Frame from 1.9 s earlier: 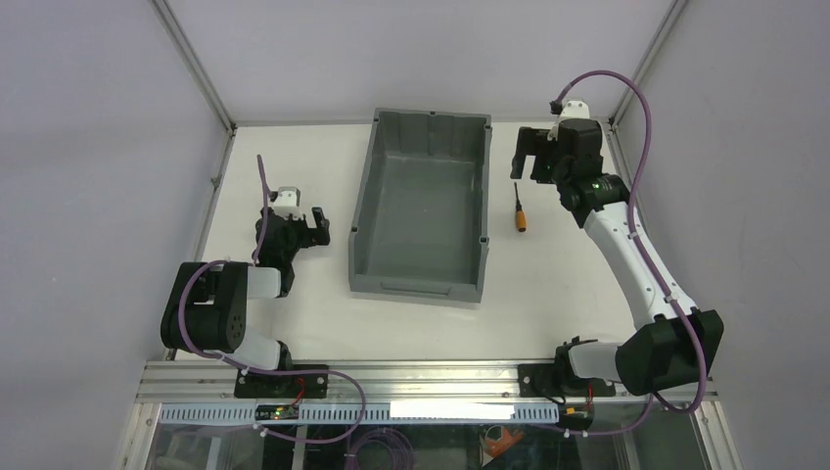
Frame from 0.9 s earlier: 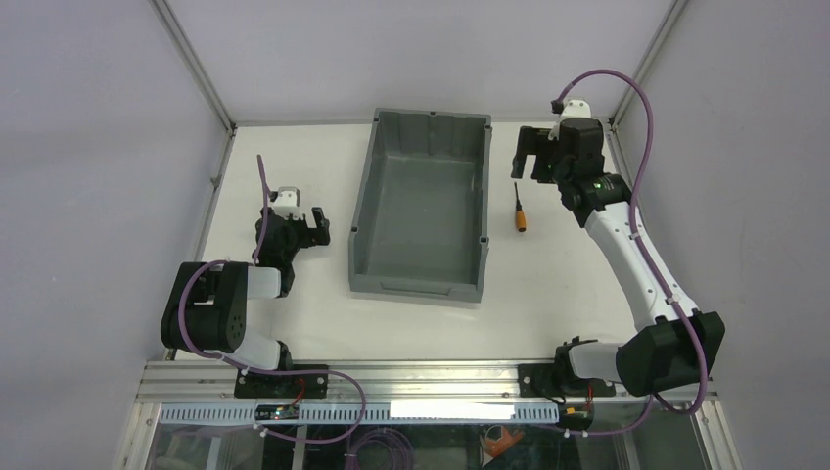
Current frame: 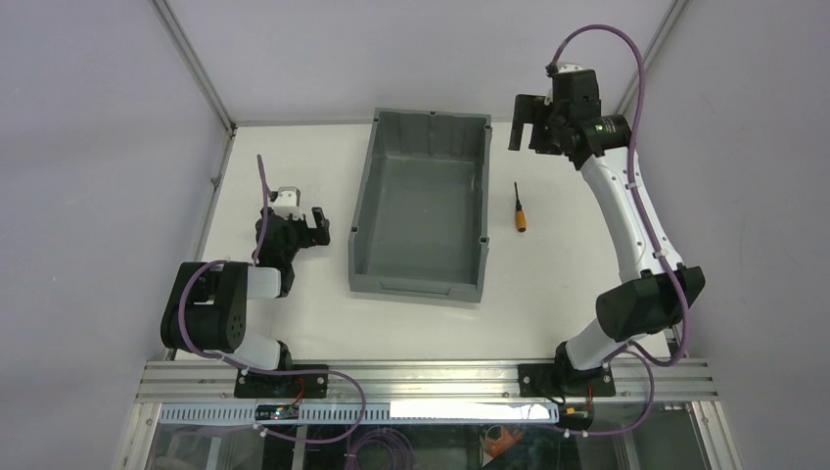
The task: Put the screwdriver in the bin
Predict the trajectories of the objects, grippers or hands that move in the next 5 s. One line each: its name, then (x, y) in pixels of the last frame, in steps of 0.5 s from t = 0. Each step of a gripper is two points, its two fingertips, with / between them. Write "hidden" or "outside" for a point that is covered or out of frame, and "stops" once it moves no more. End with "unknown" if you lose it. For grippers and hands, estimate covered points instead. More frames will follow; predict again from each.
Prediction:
orange-handled screwdriver: (519, 209) (519, 209) (519, 209) (519, 209) (520, 209) (522, 209) (526, 195) (528, 173) (518, 147) (477, 143) (451, 157)
right gripper: (512, 149)/(541, 153) (507, 169)/(547, 171) (507, 195)/(543, 199) (508, 212)/(536, 216) (512, 218)/(529, 220) (515, 219)/(527, 221) (518, 207)/(530, 208) (520, 187)/(532, 189) (509, 166)/(521, 170) (469, 161)/(484, 166) (442, 174)/(455, 177)

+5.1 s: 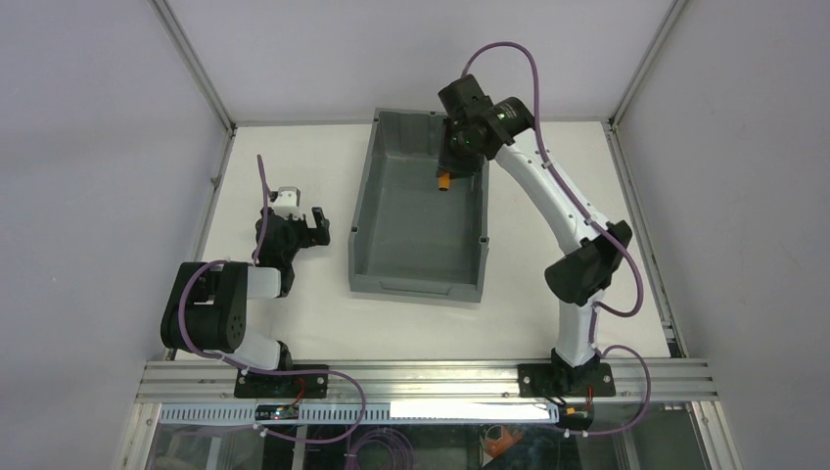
orange-handled screwdriver: (447, 158) (436, 189) (432, 203) (431, 209) stops
right gripper: (438, 175)/(451, 178) (427, 200)/(441, 202) (424, 212)/(437, 214) (423, 218)/(436, 219) (421, 220)/(439, 221) (417, 220)/(443, 222) (411, 174)/(447, 179) (460, 140)/(497, 153) (524, 141)/(559, 159) (545, 168)/(572, 186) (542, 174)/(569, 191)

